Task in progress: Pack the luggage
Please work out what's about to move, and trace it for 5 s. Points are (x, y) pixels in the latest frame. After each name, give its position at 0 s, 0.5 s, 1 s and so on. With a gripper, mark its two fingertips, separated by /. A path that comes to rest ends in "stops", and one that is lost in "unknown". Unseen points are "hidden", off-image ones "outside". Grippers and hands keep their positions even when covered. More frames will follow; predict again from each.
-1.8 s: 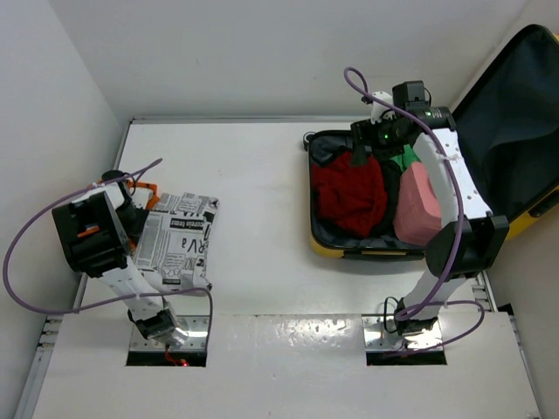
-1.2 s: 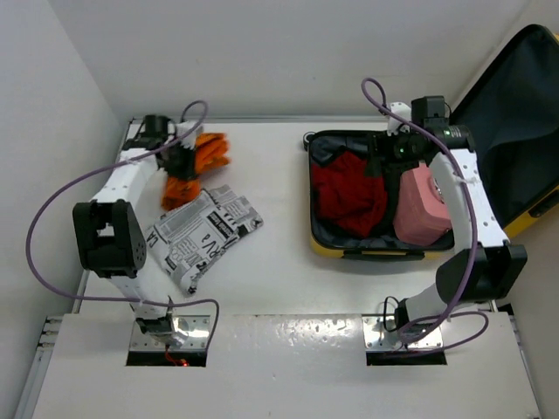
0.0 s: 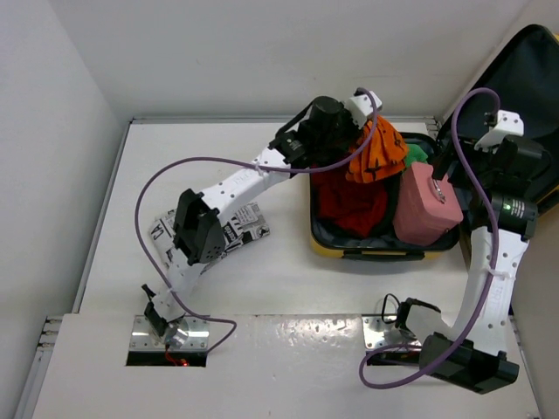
orange patterned cloth: (371, 152) (362, 165) (352, 171) stops
newspaper-print cloth: (207, 235) (207, 235) (207, 235) (207, 235) (207, 235) (208, 235) (210, 237) (221, 227) (233, 223) (237, 223) (243, 220)
robot's left gripper: (361, 126)/(363, 129) (336, 182)/(338, 185) (308, 126)/(332, 141) (200, 137)/(230, 146) (185, 192)/(204, 203) (198, 199)/(211, 214) (212, 215)/(212, 215) (222, 199)/(223, 202) (235, 202)/(235, 205) (238, 198)/(237, 202) (243, 196)/(243, 200)
robot's right gripper: (437, 161)/(466, 167) (430, 146)/(453, 152) (363, 148)/(373, 149) (337, 179)/(348, 180) (338, 159)/(360, 153) (342, 176)/(365, 166) (336, 170)/(359, 164) (296, 174)/(315, 171) (264, 182)/(278, 172) (248, 206)/(256, 190) (242, 205)/(249, 190)

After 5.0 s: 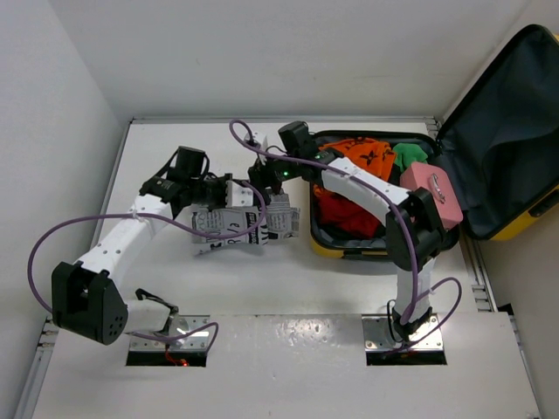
newspaper-print cloth: (244, 220) (260, 215) (305, 190) (327, 164) (336, 158) (346, 183) (347, 188) (349, 188) (352, 187) (358, 186) (356, 184)
robot's left gripper: (243, 195)/(243, 199) (238, 156)/(245, 189) (218, 130)/(239, 160) (224, 135)/(246, 161) (218, 133)/(241, 159) (220, 133)/(242, 158) (222, 135)/(244, 160) (215, 134)/(240, 156) (206, 133)/(233, 152) (212, 133)/(238, 151) (213, 132)/(239, 150)
robot's right gripper: (243, 204)/(249, 191) (268, 194)/(268, 192) (311, 168)/(313, 166) (331, 124)/(333, 125) (370, 166)/(372, 168) (375, 203)/(377, 205) (374, 186)/(389, 190) (313, 148)/(314, 148) (316, 161)/(316, 161) (337, 164)/(341, 163) (319, 172)/(336, 163)

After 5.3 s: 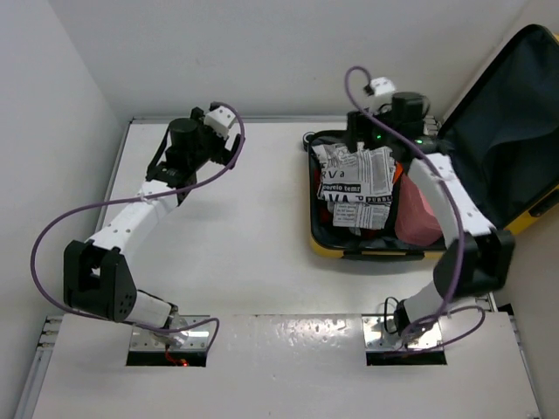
yellow Pikachu suitcase: (437, 166) (437, 166) (437, 166) (437, 166) (424, 162) (394, 181) (383, 185) (375, 183) (365, 181) (355, 179) (277, 169)
robot's left gripper: (215, 128)/(242, 146) (230, 126)/(256, 146) (236, 123)/(262, 144) (236, 124)/(262, 144) (232, 128)/(258, 148) (219, 131)/(248, 147) (213, 142)/(242, 152) (210, 147)/(238, 155) (207, 144)/(235, 150) (177, 157)/(201, 149) (153, 191)/(172, 174)
robot's right gripper: (343, 138)/(366, 130) (481, 77)/(528, 75) (554, 95)/outside outside (491, 72)/(492, 71) (278, 161)/(293, 132) (455, 122)/(473, 119) (506, 182)/(522, 182) (460, 208)/(471, 208) (413, 214)/(421, 214) (325, 210)/(336, 206)

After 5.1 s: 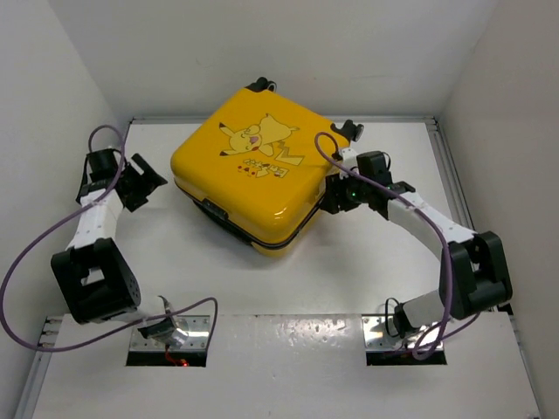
yellow Pikachu suitcase: (259, 167) (259, 167) (256, 167) (257, 166) (262, 159) (262, 154) (257, 153) (253, 153) stops
robot's left gripper: (148, 198)/(166, 181) (164, 238)/(175, 223) (197, 231)/(205, 219) (208, 227)/(215, 218) (208, 211)/(215, 204) (206, 199)/(208, 197) (188, 191)/(190, 188) stops
robot's right gripper: (322, 206)/(333, 201) (305, 215)/(314, 209) (305, 230)/(313, 223) (312, 215)/(325, 206) (345, 211)/(349, 210) (349, 214)/(365, 210) (330, 197)/(344, 192) (313, 192)/(325, 188) (320, 194)/(330, 191) (318, 192)/(324, 190) (318, 191)/(318, 191)

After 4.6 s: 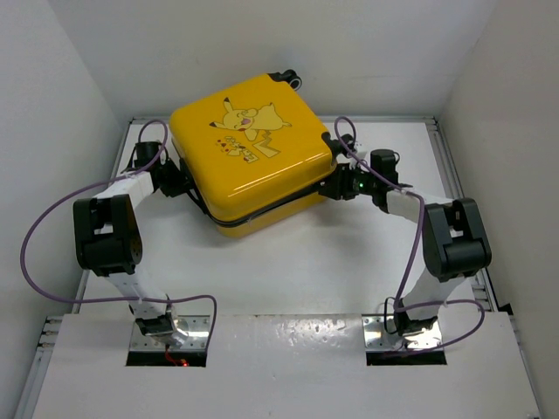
yellow Pikachu suitcase: (252, 153) (250, 154) (247, 154) (242, 148) (237, 142) (235, 140) (236, 139) (240, 143) (246, 153) stops
robot's left gripper: (188, 190)/(190, 188) (187, 191)/(190, 189) (175, 191)/(177, 190) (168, 181)/(171, 180) (164, 170)/(167, 168) (164, 169)/(167, 168) (162, 165)/(167, 164) (149, 172)/(174, 169) (141, 139)/(167, 142) (114, 157)/(140, 146) (117, 164)/(142, 152)
robot's right gripper: (319, 191)/(323, 191) (319, 191)/(319, 191) (331, 189)/(331, 189) (324, 177)/(324, 177) (318, 160)/(318, 160) (310, 139)/(310, 139) (299, 125)/(299, 125) (311, 131)/(323, 130) (319, 132)/(333, 130) (317, 144)/(329, 143) (315, 155)/(318, 155)

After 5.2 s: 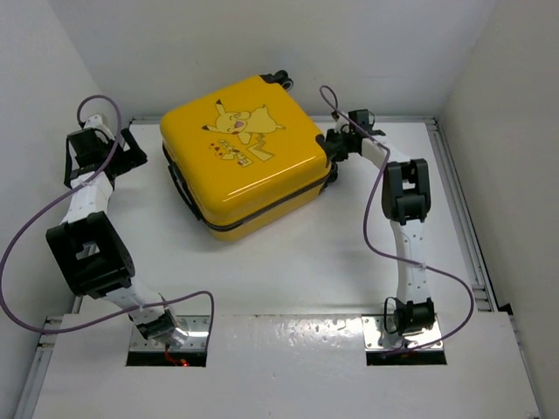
yellow Pikachu suitcase: (246, 155) (243, 168) (238, 179) (238, 179) (241, 176) (253, 162) (255, 160) (252, 162) (241, 168) (241, 168) (260, 154)
robot's left gripper: (119, 165)/(146, 154) (109, 189)/(131, 172) (120, 231)/(142, 212) (168, 239)/(168, 239) (188, 238)/(188, 238) (185, 201)/(185, 199) (161, 183)/(172, 166) (144, 189)/(157, 170) (159, 213)/(166, 202) (180, 201)/(186, 193) (192, 166)/(199, 157)
robot's right gripper: (317, 161)/(318, 161) (307, 216)/(308, 216) (307, 218)/(308, 219) (333, 201)/(335, 201) (348, 195)/(350, 196) (362, 167)/(364, 168) (357, 137)/(359, 139) (341, 160)/(342, 161) (322, 192)/(323, 192) (324, 189)/(325, 190) (328, 190)/(328, 191)

